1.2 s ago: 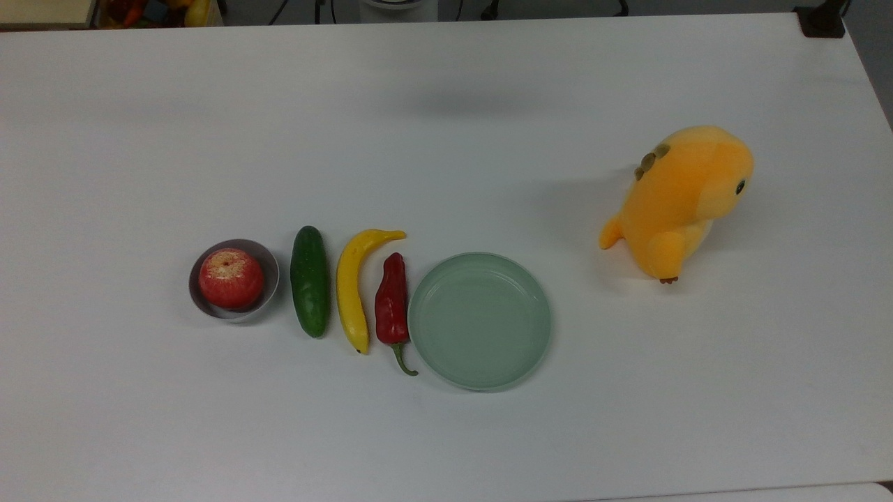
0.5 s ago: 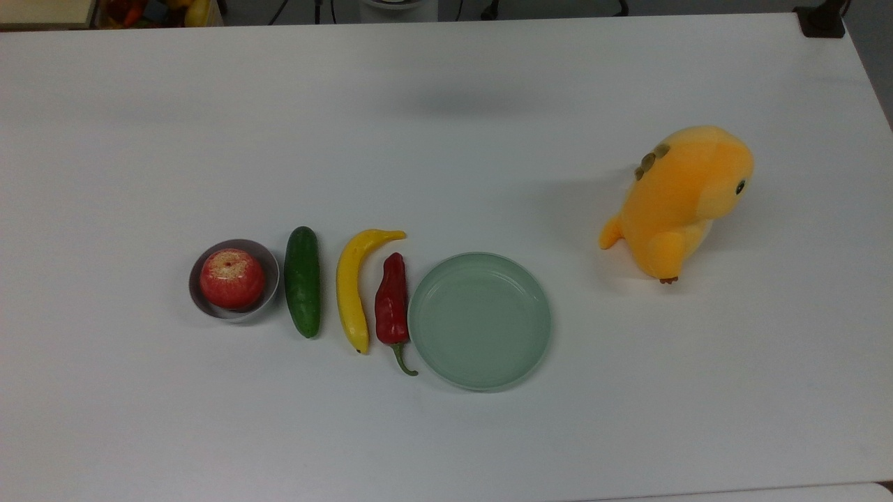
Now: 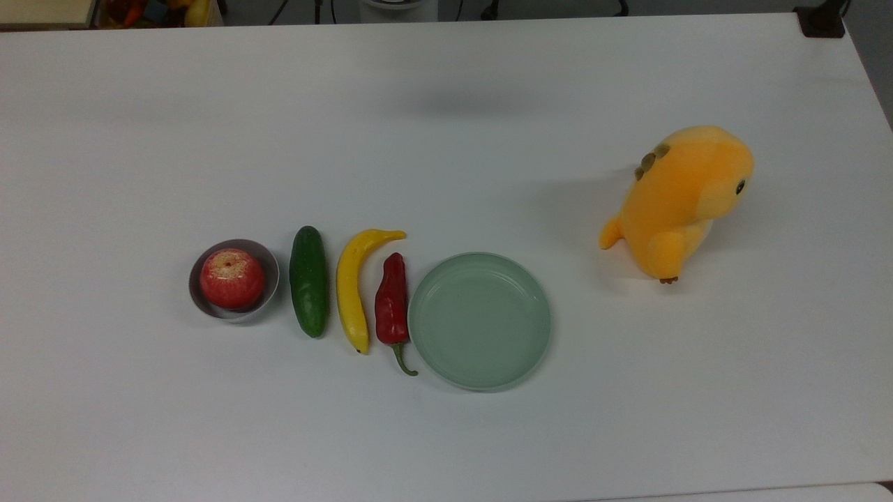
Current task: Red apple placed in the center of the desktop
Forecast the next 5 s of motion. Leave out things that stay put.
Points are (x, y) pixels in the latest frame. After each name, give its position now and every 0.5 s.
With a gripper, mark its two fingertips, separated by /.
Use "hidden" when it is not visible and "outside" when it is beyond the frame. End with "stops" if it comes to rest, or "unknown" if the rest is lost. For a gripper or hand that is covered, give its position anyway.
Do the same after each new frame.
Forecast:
red apple: (232, 279) (232, 279) (232, 279) (232, 279) (232, 279) (232, 279) (226, 279) (218, 280) (195, 262) (230, 177) (295, 97)
gripper: (322, 0)/outside (331, 28)/(409, 24) (278, 129)/(354, 134) (184, 205)/(258, 216) (174, 248)/(244, 260) (179, 259)/(247, 269) (187, 265)/(253, 274) (194, 272)/(246, 278) (168, 251)/(225, 259) (188, 162)/(249, 170) (263, 83)/(320, 81)

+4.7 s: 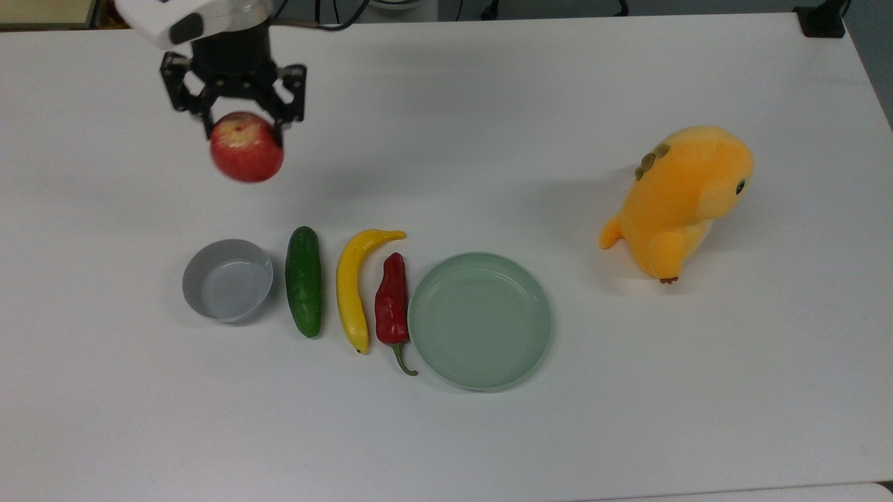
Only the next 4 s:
red apple: (247, 146) (316, 77) (358, 84) (375, 130) (375, 134) (373, 125) stops
gripper: (216, 134)/(276, 139) (287, 70)/(341, 66) (336, 84)/(382, 76) (352, 126)/(396, 121) (350, 130)/(399, 124) (346, 128)/(402, 124) (328, 106)/(392, 105) (311, 49)/(387, 49) outside

